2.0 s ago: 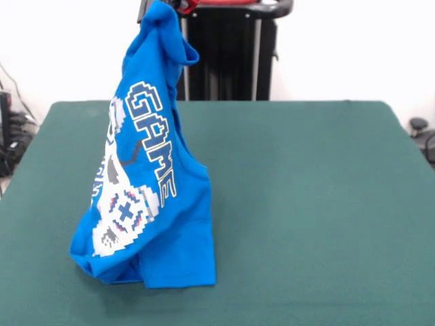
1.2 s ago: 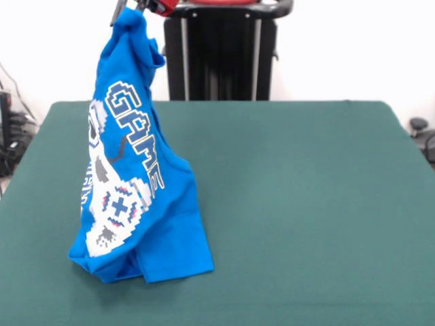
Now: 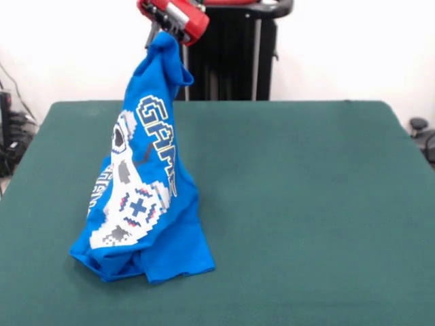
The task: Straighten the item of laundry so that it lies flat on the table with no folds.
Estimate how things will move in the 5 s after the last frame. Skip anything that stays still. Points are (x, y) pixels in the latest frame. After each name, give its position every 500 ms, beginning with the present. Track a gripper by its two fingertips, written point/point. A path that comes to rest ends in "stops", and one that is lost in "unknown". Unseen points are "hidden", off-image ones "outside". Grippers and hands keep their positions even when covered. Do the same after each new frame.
blue printed T-shirt: (145, 191) (146, 195) (151, 192) (154, 187) (153, 190) (153, 194) (153, 195) (153, 197) stops
gripper: (158, 55)/(158, 55) (169, 73)/(169, 73) (187, 88)/(187, 88) (195, 86)/(195, 86) (194, 92)/(194, 92) (196, 106)/(196, 106) (198, 117)/(198, 117) (198, 128)/(198, 128) (200, 133)/(200, 133) (209, 142)/(209, 142) (214, 145)/(214, 145)

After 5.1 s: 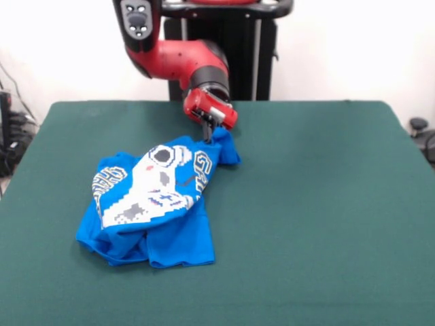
blue printed T-shirt: (156, 199) (159, 198) (164, 195) (170, 193) (176, 189) stops
gripper: (214, 145)/(214, 145) (221, 146)/(221, 146) (230, 145)/(230, 145) (233, 145)/(233, 145) (233, 142)/(233, 142) (231, 142)/(231, 142) (231, 142)/(231, 142) (232, 140)/(232, 140) (233, 140)/(221, 138) (232, 140)/(219, 138) (233, 123)/(222, 124)

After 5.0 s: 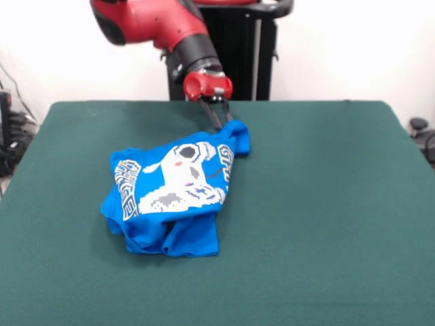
gripper: (233, 130)/(221, 130) (221, 93)/(209, 96) (206, 66)/(190, 67) (226, 62)/(212, 65) (226, 81)/(211, 86) (195, 86)/(173, 92) (178, 72)/(151, 79) (192, 92)/(161, 101) (221, 131)/(193, 144) (250, 155)/(224, 169) (246, 186)/(219, 200)

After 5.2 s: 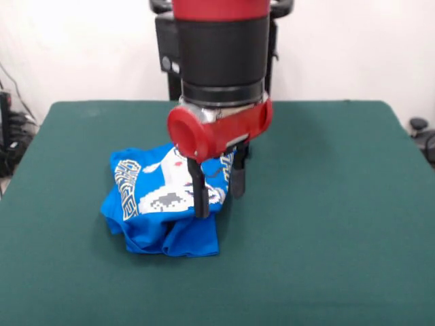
gripper: (238, 195)/(212, 209) (223, 211)/(199, 225) (210, 209)/(186, 222) (206, 211)/(186, 222) (194, 215)/(194, 215) (194, 213)/(194, 213) (201, 204)/(201, 204) (202, 203)/(202, 203) (197, 209)/(197, 209) (189, 221)/(189, 221) (185, 220)/(185, 220)

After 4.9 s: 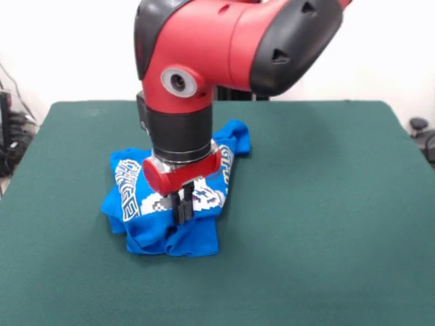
gripper: (185, 220)/(185, 220) (192, 218)/(192, 218) (198, 214)/(198, 214) (190, 217)/(190, 217) (172, 223)/(172, 223) (179, 234)/(179, 234) (189, 237)/(189, 237) (205, 234)/(205, 234) (211, 236)/(211, 236) (210, 234)/(210, 234) (208, 230)/(208, 230)

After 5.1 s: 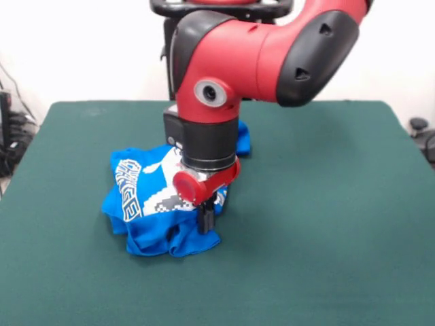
blue printed T-shirt: (173, 189) (171, 187) (169, 181) (170, 171) (177, 169) stops
gripper: (207, 230)/(207, 230) (205, 228)/(205, 228) (199, 219)/(199, 219) (205, 204)/(205, 204) (227, 203)/(227, 203) (240, 205)/(240, 205) (243, 208)/(243, 208) (244, 192)/(244, 192) (240, 167)/(240, 167) (227, 171)/(227, 171) (203, 187)/(203, 187)

